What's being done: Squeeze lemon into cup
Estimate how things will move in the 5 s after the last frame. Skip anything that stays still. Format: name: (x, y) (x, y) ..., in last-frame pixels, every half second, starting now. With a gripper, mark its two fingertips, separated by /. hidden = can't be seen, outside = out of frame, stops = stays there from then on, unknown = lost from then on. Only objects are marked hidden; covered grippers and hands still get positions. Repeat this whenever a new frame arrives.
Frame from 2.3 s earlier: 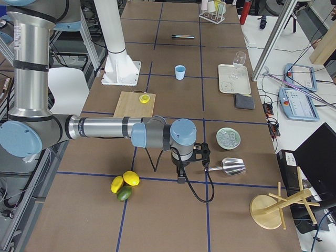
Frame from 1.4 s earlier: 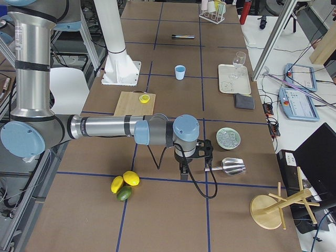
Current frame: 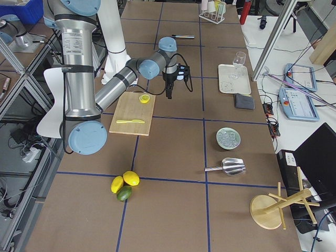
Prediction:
robot's left gripper: outside/(193, 1) (195, 3)/(194, 7) (196, 6)/(194, 10) stops
robot's right gripper: (172, 87)/(170, 99) (159, 81)/(156, 91) (151, 82)/(148, 92) (151, 88)/(148, 98) (149, 90)/(145, 100) (147, 91)/(144, 100) (147, 92)/(144, 101) (147, 93)/(144, 102) stops

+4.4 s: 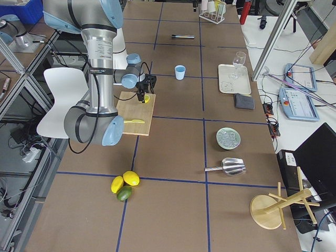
lemon slice: (146, 98) (146, 97) (146, 97) (146, 97) (146, 96) (147, 96) (149, 95) (152, 91) (159, 82) (167, 71) (175, 60)
robot's right gripper: (147, 93)/(144, 103) (147, 94)/(144, 102) (146, 95)/(144, 102) (146, 95)/(144, 101) (146, 94)/(144, 100) (147, 94)/(145, 100) (148, 93)/(146, 98) (152, 89)/(150, 94) (155, 77)/(152, 83) (164, 63)/(161, 68) (175, 58)/(173, 64)

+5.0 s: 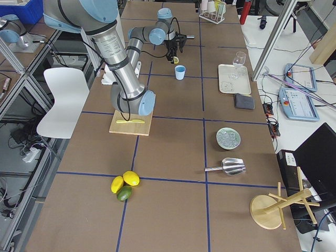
lemon slice: (175, 60) (178, 63) (180, 65) (182, 67) hidden hidden hidden hidden hidden hidden hidden
robot's left gripper: (198, 7)/(196, 12) (198, 7)/(197, 12) (199, 7)/(197, 12) (199, 7)/(197, 12) (199, 8)/(197, 13) (195, 17)/(195, 21) (187, 28)/(188, 33) (184, 35)/(185, 40) stops
robot's right gripper: (175, 58)/(173, 64) (183, 60)/(181, 65) (183, 63)/(180, 68) (181, 64)/(178, 70) (181, 62)/(177, 70) (187, 68)/(184, 76) (197, 74)/(196, 83) (204, 80)/(204, 91) stops

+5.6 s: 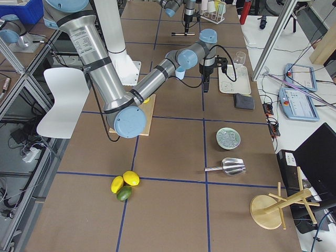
steel muddler with black tip: (183, 34) (193, 26) (197, 22) (197, 21) (193, 28) (189, 36) (188, 42) (187, 48) (186, 52) (186, 56) (185, 57)
robot's left gripper: (185, 34)/(185, 35) (195, 26)/(195, 27) (203, 18)/(202, 19) (200, 19)/(200, 20) (196, 28)/(195, 29) (191, 34)/(191, 36) (191, 38)/(191, 40) (190, 44)/(189, 46) (190, 49)/(189, 51) (188, 52)/(188, 54) (188, 56)/(187, 58)
robot's right gripper: (205, 81)/(205, 92) (204, 85)/(204, 96) (200, 95)/(200, 107) (197, 111)/(199, 124) (192, 124)/(194, 139) (191, 125)/(192, 141) stops

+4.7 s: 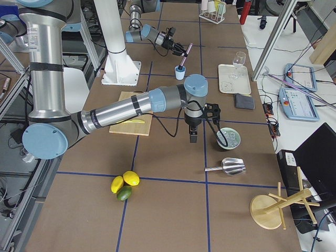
steel muddler with black tip: (185, 57) (185, 58) (185, 58) (185, 57) (190, 48) (194, 41) (197, 34) (193, 23) (187, 23) (182, 26) (181, 28)
robot's left gripper: (188, 54)/(187, 56) (188, 57)/(187, 59) (187, 59)/(186, 61) (187, 53)/(186, 55) (192, 45)/(191, 46) (198, 40)/(197, 41) (200, 32)/(199, 34) (196, 22)/(195, 23) (188, 21)/(188, 23) (181, 26)/(181, 28) (182, 29)/(182, 31)
robot's right gripper: (192, 125)/(192, 141) (192, 126)/(192, 142) (192, 125)/(193, 141) (192, 124)/(193, 140) (191, 126)/(192, 143) (186, 137)/(187, 154) (184, 142)/(184, 160) (185, 148)/(185, 166) (185, 150)/(185, 169) (186, 149)/(186, 167) (187, 148)/(188, 166)

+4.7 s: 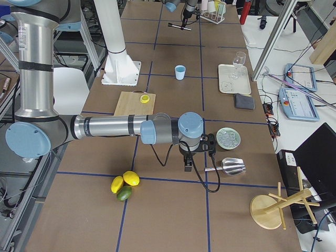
robot's left gripper: (181, 27)/(181, 29) (183, 29)/(183, 31) (184, 29)/(184, 31) (185, 28)/(184, 31) (187, 24)/(187, 29) (198, 11)/(197, 16) outside/(198, 2) outside outside stops

